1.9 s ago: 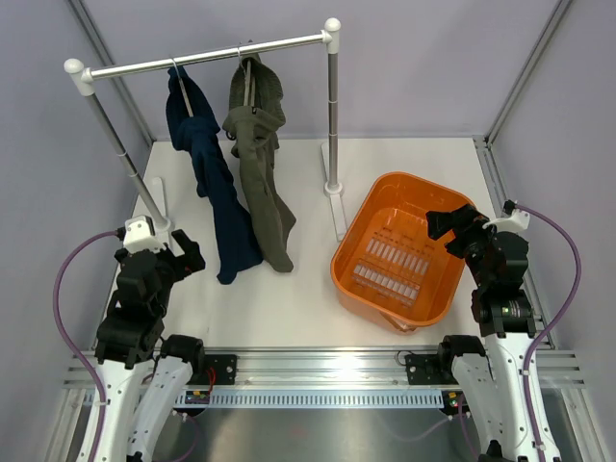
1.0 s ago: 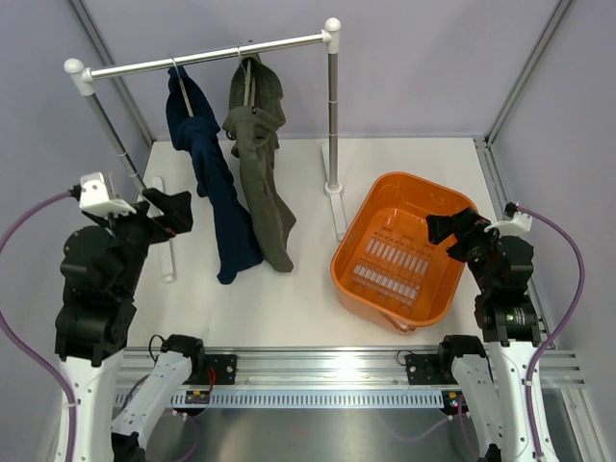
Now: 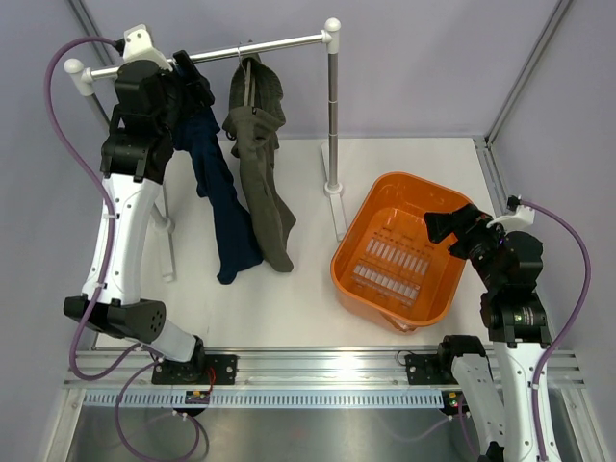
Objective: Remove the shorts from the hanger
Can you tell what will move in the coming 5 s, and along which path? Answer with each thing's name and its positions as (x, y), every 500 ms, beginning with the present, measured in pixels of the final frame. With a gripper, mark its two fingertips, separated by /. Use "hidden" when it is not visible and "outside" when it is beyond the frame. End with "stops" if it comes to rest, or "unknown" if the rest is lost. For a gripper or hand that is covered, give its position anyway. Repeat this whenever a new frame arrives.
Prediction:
navy blue shorts: (214, 181) (214, 181) (215, 178) (217, 176) (213, 172) (212, 191) (212, 231) (217, 271) (242, 284) (261, 286) (264, 284)
grey hanger: (186, 102) (186, 102) (190, 101) (194, 100) (189, 99) (191, 125) (197, 179) (217, 233) (260, 257) (285, 257) (287, 251)
olive green shorts on hanger: (261, 161) (261, 161) (261, 161) (261, 161) (261, 161) (261, 161) (261, 161) (263, 160) (266, 150) (258, 142) (253, 142)
robot's left gripper: (175, 93)/(204, 81) (175, 92)/(204, 81) (179, 97)/(203, 88) (190, 93)/(191, 92) (182, 92)/(183, 92) (181, 111)/(182, 111) (190, 178)/(191, 178) (213, 224)/(214, 224) (270, 257)/(270, 257) (288, 248)/(289, 248) (289, 245)/(290, 246)
robot's right gripper: (427, 214)/(453, 225) (427, 214)/(453, 225) (427, 214)/(453, 225) (425, 215)/(451, 225) (423, 216)/(449, 225) (421, 217)/(447, 226) (417, 222)/(443, 229) (390, 234)/(412, 234) (338, 253)/(359, 246) (308, 253)/(333, 245) (313, 245)/(321, 243)

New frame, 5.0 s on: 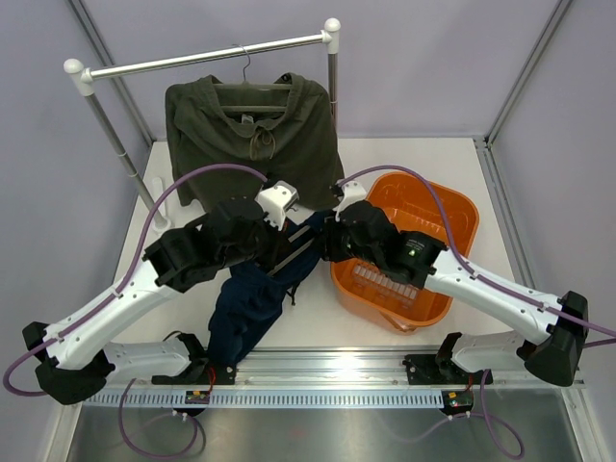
navy blue shorts: (265, 284) (269, 281) (267, 278) (264, 281) (259, 290) (262, 291) (259, 296) (246, 302) (263, 285) (370, 211) (437, 200)
grey hanger: (287, 250) (289, 243) (273, 244) (261, 245) (271, 226) (263, 191) (230, 176) (198, 164) (187, 162) (195, 188) (206, 215)
robot's left gripper: (289, 245)/(290, 246) (291, 249)/(292, 250) (278, 248)/(279, 248) (265, 246)/(266, 246) (273, 226)/(273, 227) (263, 189)/(264, 190) (231, 172)/(232, 172) (195, 165)/(196, 165) (182, 157)/(183, 157) (193, 185)/(194, 185) (203, 213)/(204, 213)
robot's right gripper: (314, 244)/(320, 242) (332, 218)/(332, 218) (332, 211)/(332, 211) (328, 211)/(328, 211) (297, 250)/(297, 250) (257, 311)/(257, 311) (257, 318)/(257, 318) (259, 298)/(259, 298) (259, 288)/(259, 288) (427, 101)/(427, 101) (490, 117)/(490, 117)

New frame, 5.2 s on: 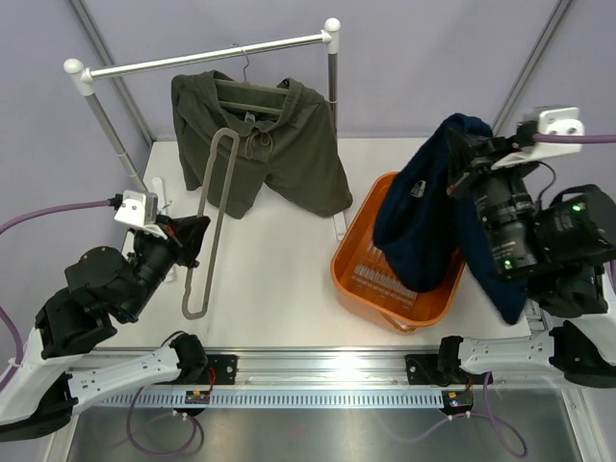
navy blue shorts: (447, 216) (412, 233) (411, 261) (409, 268) stops
grey hanger: (210, 223) (210, 237) (208, 252) (231, 274) (264, 301) (269, 302) (247, 303) (221, 288) (191, 259) (187, 211) (177, 162)
robot's left gripper: (207, 217)/(208, 217) (207, 230)/(208, 230) (204, 240)/(204, 240) (235, 262)/(236, 262) (274, 293)/(275, 294) (282, 291)/(282, 291) (263, 288)/(264, 289) (243, 267)/(244, 268) (195, 239)/(196, 239) (184, 198)/(185, 198) (175, 152)/(176, 151)
robot's right gripper: (449, 127)/(449, 127) (428, 125)/(428, 125) (401, 209)/(401, 209) (390, 216)/(406, 220) (353, 208)/(371, 206) (297, 239)/(318, 233) (296, 237)/(317, 232) (315, 217)/(340, 213) (373, 198)/(401, 197) (378, 194)/(406, 192) (377, 190)/(404, 187)

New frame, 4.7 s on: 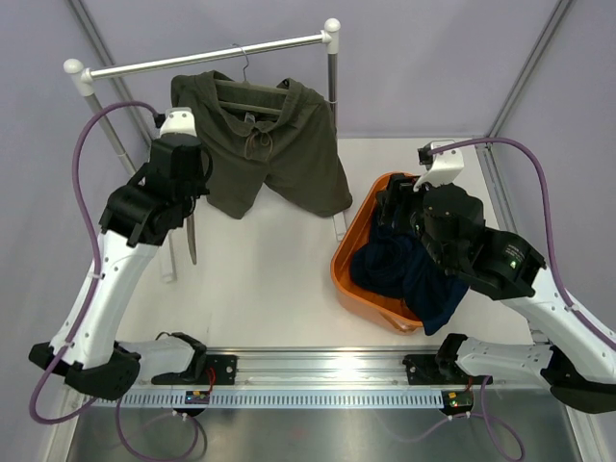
grey hanger: (189, 186) (172, 149) (167, 126) (167, 123) (167, 121) (178, 143) (193, 173) (206, 200) (206, 200) (208, 203) (211, 206)
robot's left gripper: (187, 175)/(188, 175) (166, 146)/(167, 145) (164, 111)/(165, 111) (161, 112)/(161, 112) (168, 110)/(169, 110) (163, 117)/(171, 115) (166, 138)/(175, 136) (194, 206)/(205, 201) (194, 227)/(205, 221) (200, 226)/(205, 223) (209, 231)/(209, 231)
robot's right gripper: (378, 192)/(406, 190) (373, 188)/(400, 184) (371, 185)/(397, 180) (367, 183)/(391, 179) (366, 183)/(390, 179) (365, 184)/(388, 179) (364, 186)/(387, 182) (359, 209)/(380, 205) (363, 218)/(383, 213) (361, 219)/(381, 214) (360, 223)/(376, 218)

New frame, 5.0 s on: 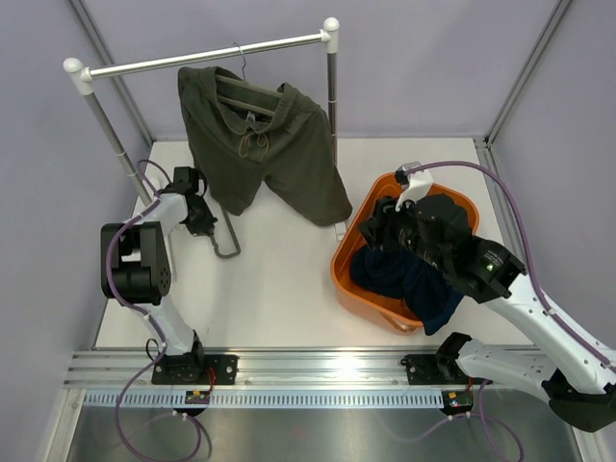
navy blue shorts: (409, 268) (409, 268) (409, 266) (410, 260) (409, 253) stops
grey hanger: (212, 207) (225, 217) (232, 219) (232, 219) (232, 219) (231, 223) (230, 228) (229, 234) (229, 235) (239, 234) (253, 232)
robot's left gripper: (211, 232)/(211, 232) (218, 236)/(218, 236) (203, 243)/(220, 235) (154, 195)/(179, 181) (158, 195)/(185, 183) (165, 195)/(191, 185) (168, 195)/(194, 186) (167, 196)/(194, 187) (167, 196)/(194, 188) (169, 200)/(196, 192) (196, 239)/(216, 229)
robot's right gripper: (359, 225)/(375, 220) (310, 251)/(325, 243) (252, 260)/(268, 250) (244, 259)/(259, 249) (237, 259)/(252, 249) (237, 267)/(250, 258) (234, 274)/(248, 264) (233, 284)/(247, 273) (227, 290)/(241, 278) (236, 287)/(239, 284) (262, 291)/(262, 291)

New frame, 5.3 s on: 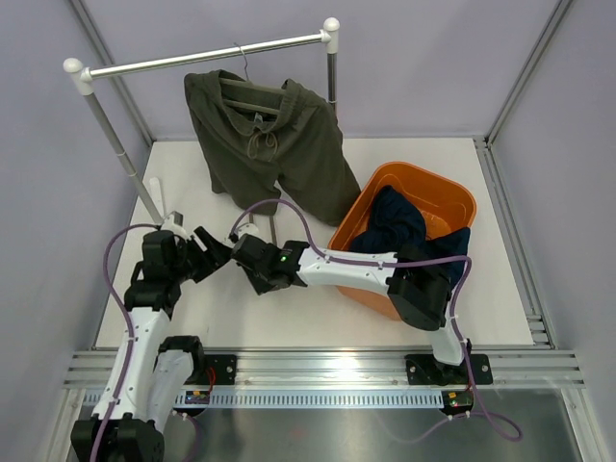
grey hanger: (260, 231) (260, 229) (260, 227) (260, 225) (263, 225) (262, 226) (254, 233) (241, 248) (231, 267) (238, 283) (244, 287)
robot's left gripper: (219, 262)/(235, 251) (239, 257)/(252, 244) (238, 257)/(249, 243) (244, 258)/(254, 244) (253, 258)/(260, 246) (262, 248)/(265, 244) (241, 228)/(242, 227) (220, 246)/(222, 245) (226, 278)/(227, 278) (231, 296)/(232, 296) (232, 296)/(233, 297)
robot's right gripper: (259, 284)/(259, 284) (259, 280)/(259, 280) (259, 279)/(259, 279) (254, 275)/(254, 275) (258, 274)/(258, 274) (259, 274)/(259, 274) (256, 269)/(263, 264) (262, 252)/(279, 241) (249, 225)/(268, 215) (254, 204)/(271, 197) (278, 202)/(294, 197)

